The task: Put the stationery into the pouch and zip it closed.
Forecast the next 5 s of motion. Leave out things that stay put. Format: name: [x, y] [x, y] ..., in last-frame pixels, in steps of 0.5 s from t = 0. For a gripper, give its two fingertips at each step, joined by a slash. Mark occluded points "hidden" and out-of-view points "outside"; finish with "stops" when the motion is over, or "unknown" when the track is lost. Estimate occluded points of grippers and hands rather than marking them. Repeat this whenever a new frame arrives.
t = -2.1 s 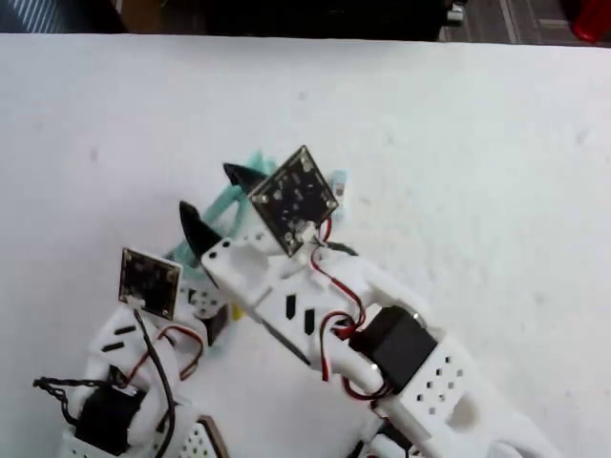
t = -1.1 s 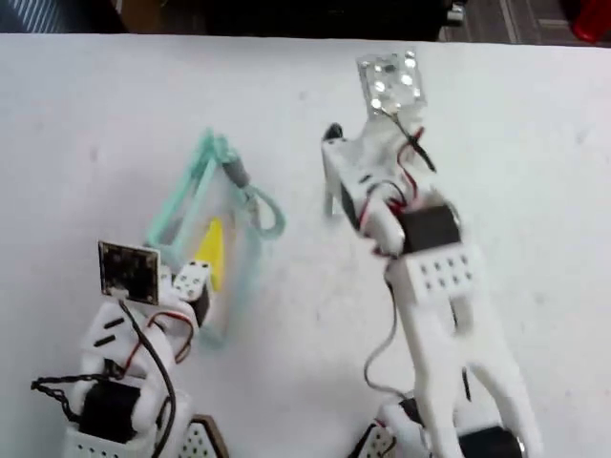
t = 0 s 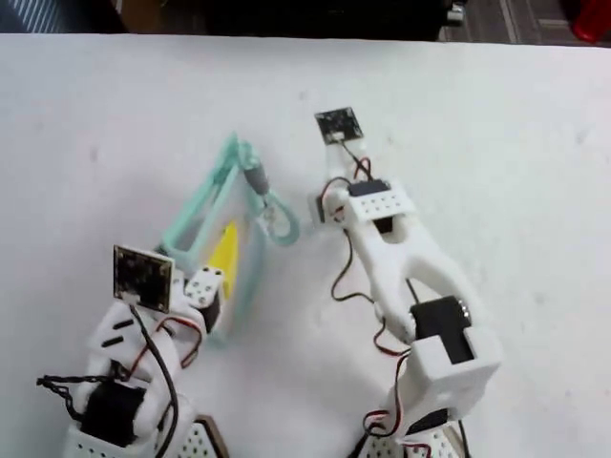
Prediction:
light blue eraser: hidden hidden hidden hidden [373, 160] [398, 212] [445, 264] [448, 270] [443, 266] [442, 262] [440, 230]
left gripper: [202, 218]/[234, 221] [211, 219]/[249, 227] [213, 219]/[253, 228] [213, 219]/[253, 228] [216, 220]/[255, 229] [221, 222]/[260, 231] stops
right gripper: [329, 198]/[358, 189] [331, 198]/[356, 190] [331, 198]/[350, 192] [343, 186]/[360, 183] [366, 169]/[383, 166] [393, 223]/[410, 212] [450, 279]/[462, 262] [456, 285]/[466, 263] [451, 281]/[460, 259] [449, 280]/[455, 258] [445, 239]/[448, 220]

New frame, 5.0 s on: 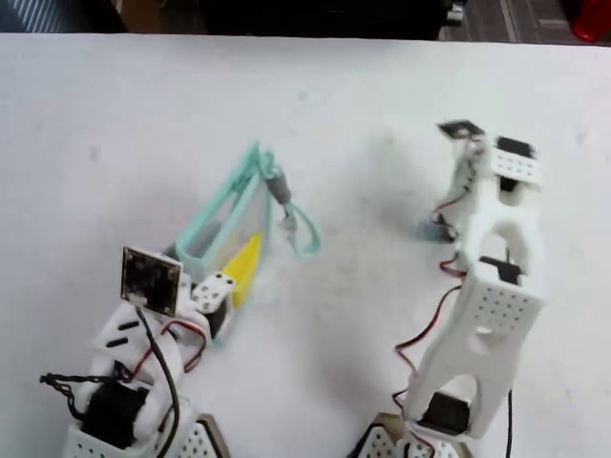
light blue eraser: [440, 230] [428, 222] [431, 219] [433, 218] [434, 218] [426, 176] [379, 116] [217, 169] [220, 210] [226, 215] [238, 219]
left gripper: [221, 222]/[262, 232] [221, 222]/[262, 232] [221, 222]/[262, 232] [219, 224]/[261, 236] [218, 227]/[263, 240] [224, 232]/[273, 248] [229, 238]/[282, 254] stops
right gripper: [445, 239]/[448, 220] [432, 215]/[445, 233] [416, 213]/[443, 229] [422, 211]/[444, 227] [426, 209]/[443, 225] [417, 174]/[436, 180] [367, 123]/[394, 114] [200, 170]/[230, 153] [204, 213]/[228, 193] [205, 214]/[232, 191] [226, 210]/[267, 172]

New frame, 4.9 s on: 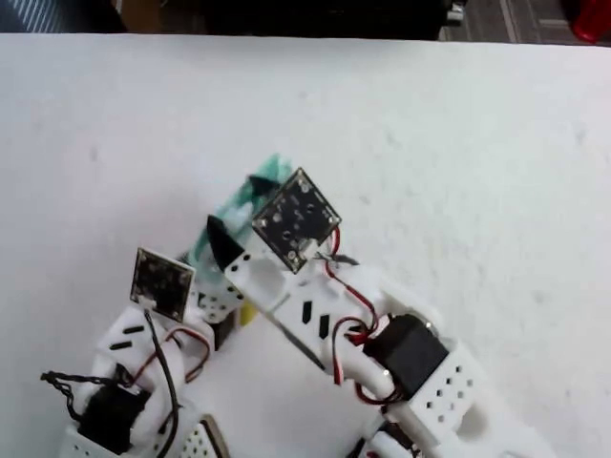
translucent teal zipper pouch: [237, 245] [237, 245] [238, 245] [239, 245] [238, 245] [237, 245] [237, 243] [238, 239] [245, 228] [254, 221] [232, 190]
left gripper: [229, 238]/[282, 254] [229, 238]/[282, 254] [229, 238]/[282, 254] [229, 238]/[282, 254] [229, 238]/[282, 254] [229, 238]/[282, 254] [228, 238]/[281, 255] [227, 238]/[281, 257] [225, 243]/[287, 279] [224, 249]/[284, 288] [202, 232]/[262, 264]
right gripper: [210, 215]/[249, 176] [292, 189]/[340, 157] [374, 164]/[430, 138] [401, 155]/[461, 135] [241, 205]/[288, 185] [210, 229]/[255, 202] [224, 219]/[256, 199] [241, 207]/[258, 195] [250, 198]/[263, 189] [259, 198]/[271, 186] [264, 181]/[274, 171]

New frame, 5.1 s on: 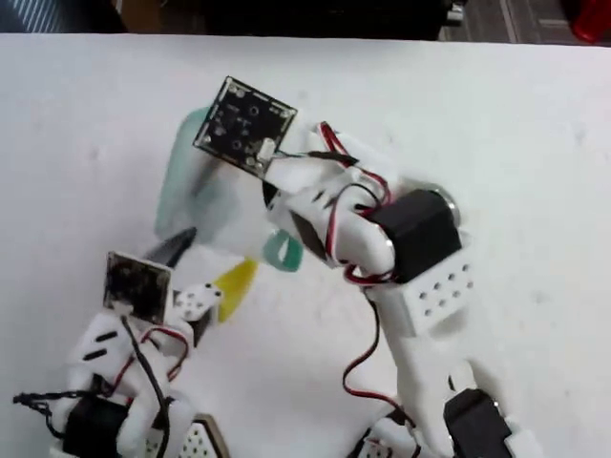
translucent teal zipper pouch: [226, 183] [265, 189] [272, 213] [290, 239] [317, 260] [334, 265] [330, 267] [316, 264] [313, 255] [315, 259] [319, 261]
left gripper: [197, 228]/[257, 258] [206, 235]/[267, 266] [193, 226]/[260, 261] [226, 238]/[281, 287] [267, 252]/[301, 313] [282, 269]/[306, 312] [286, 271]/[306, 311] [284, 264]/[300, 299] [283, 262]/[299, 279] [289, 263]/[311, 278] [296, 264]/[321, 284]
right gripper: [265, 177]/[275, 167] [271, 187]/[281, 177] [292, 222]/[299, 211] [303, 250]/[308, 239] [307, 270]/[311, 258] [309, 269]/[313, 256] [299, 267]/[307, 244] [288, 263]/[306, 220] [293, 250]/[323, 191] [313, 239]/[348, 186] [354, 214]/[383, 191]

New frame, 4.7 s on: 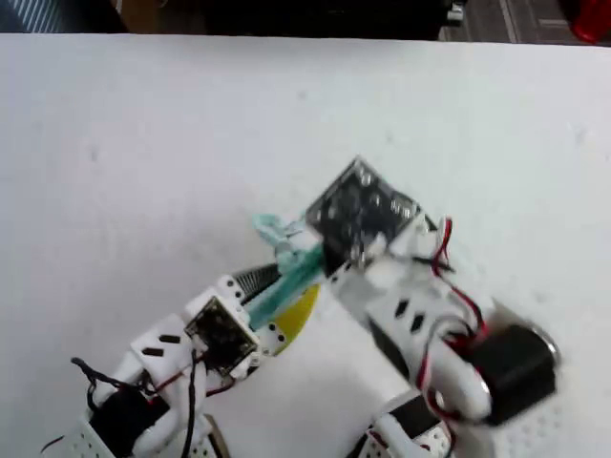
translucent teal zipper pouch: [318, 264] [320, 260] [321, 259] [320, 248] [293, 223] [278, 242] [263, 261] [260, 266] [258, 266] [256, 260] [264, 252]
left gripper: [294, 263]/[319, 283] [297, 264]/[322, 284] [297, 264]/[320, 282] [290, 256]/[306, 265] [268, 238]/[286, 244] [285, 257]/[298, 267] [302, 277]/[311, 290] [308, 283]/[315, 298] [312, 278]/[315, 295] [307, 264]/[310, 282] [283, 231]/[295, 237]
right gripper: [325, 236]/[361, 191] [373, 200]/[397, 191] [375, 200]/[397, 191] [375, 195]/[404, 183] [348, 192]/[403, 158] [320, 213]/[366, 182] [292, 234]/[329, 205] [294, 259]/[326, 230] [311, 265]/[329, 247] [308, 207]/[321, 198] [308, 185]/[322, 177]

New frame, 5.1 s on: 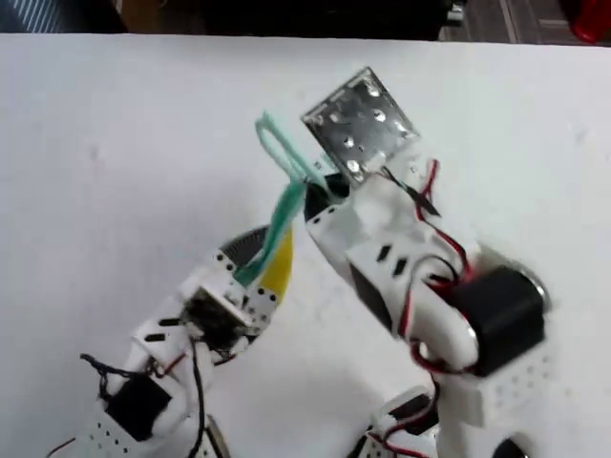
translucent teal zipper pouch: [266, 250] [267, 253] [267, 252] [267, 251] [267, 253] [270, 263] [278, 273] stops
left gripper: [278, 224]/[291, 227] [272, 228]/[300, 239] [264, 233]/[287, 241] [256, 238]/[275, 243] [250, 247]/[264, 250] [247, 268]/[260, 276] [251, 283]/[262, 301] [249, 285]/[261, 303] [246, 282]/[259, 299] stops
right gripper: [308, 184]/[324, 177] [314, 198]/[328, 192] [312, 198]/[329, 190] [311, 198]/[329, 189] [321, 185]/[341, 177] [380, 122]/[398, 123] [396, 130]/[412, 131] [438, 138]/[452, 140] [471, 155]/[497, 155] [467, 195]/[527, 185] [425, 221]/[492, 198]

